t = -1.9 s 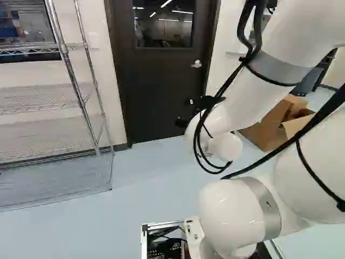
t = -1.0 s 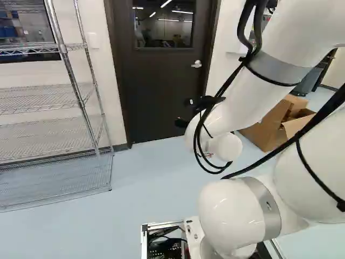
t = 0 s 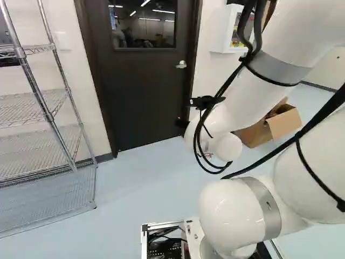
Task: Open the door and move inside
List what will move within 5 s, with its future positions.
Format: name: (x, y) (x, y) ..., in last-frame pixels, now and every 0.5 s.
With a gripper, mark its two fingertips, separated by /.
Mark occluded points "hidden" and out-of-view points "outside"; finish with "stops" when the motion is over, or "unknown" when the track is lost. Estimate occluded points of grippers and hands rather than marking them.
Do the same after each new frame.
dark brown door with window: (143, 70) (140, 71) (137, 73) (133, 75) (130, 77) (129, 79) (137, 80) (146, 80) (145, 82) stops
robot's right gripper: (179, 117)/(202, 116) (179, 117)/(202, 116) (179, 117)/(202, 116) (179, 117)/(202, 116) (179, 117)/(202, 116) (179, 117)/(202, 116) (179, 117)/(202, 116) (179, 117)/(202, 116) (179, 117)/(202, 116) (179, 117)/(202, 116) (178, 110)/(201, 109)

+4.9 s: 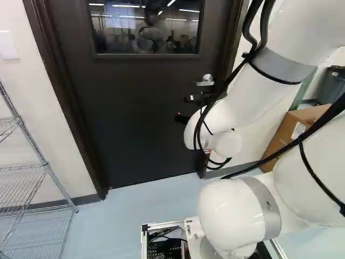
robot's right gripper: (178, 112)/(202, 111) (178, 103)/(201, 103) (178, 96)/(201, 96) (178, 89)/(201, 88) (177, 80)/(201, 80) (177, 74)/(200, 74) (178, 72)/(200, 72) (179, 74)/(200, 74) (177, 79)/(197, 79) (176, 85)/(196, 85) (176, 91)/(195, 90)

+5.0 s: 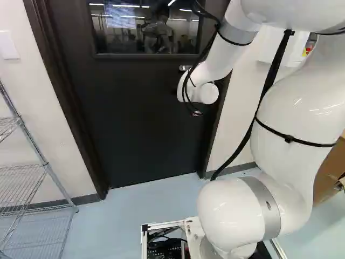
robot's right gripper: (176, 91)/(195, 90) (175, 96)/(195, 96) (175, 97)/(195, 97) (179, 95)/(200, 95) (182, 91)/(204, 91) (182, 85)/(205, 85) (184, 78)/(206, 78) (184, 71)/(206, 71) (182, 74)/(203, 74) (184, 80)/(204, 81) (184, 86)/(204, 87)

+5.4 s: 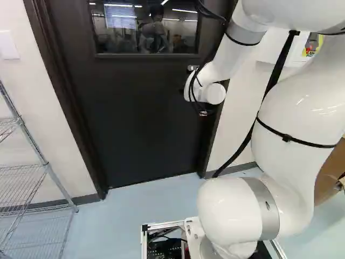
dark brown door with window: (144, 83) (143, 83) (143, 83) (142, 82) (141, 82) (139, 81) (137, 80) (136, 80) (134, 79) (132, 79) (130, 78)
robot's right gripper: (183, 91)/(203, 91) (183, 93)/(203, 94) (185, 91)/(204, 95) (183, 89)/(201, 94) (177, 87)/(194, 92) (173, 85)/(190, 90) (170, 83)/(186, 88) (167, 82)/(183, 87) (159, 83)/(175, 86) (152, 83)/(168, 85) (153, 83)/(169, 85)

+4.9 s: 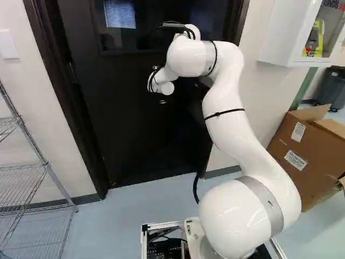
robot's right gripper: (152, 83)/(168, 85) (156, 85)/(172, 87) (159, 87)/(176, 88) (162, 89)/(179, 90) (164, 90)/(182, 90) (162, 94)/(180, 92) (162, 97)/(182, 94) (164, 101)/(184, 97) (166, 102)/(187, 99) stops

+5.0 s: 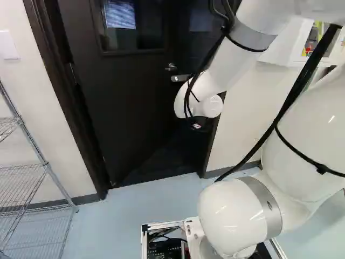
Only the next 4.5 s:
dark brown door with window: (129, 78) (127, 78) (129, 81) (131, 84) (133, 87) (135, 91) (137, 94) (140, 96) stops

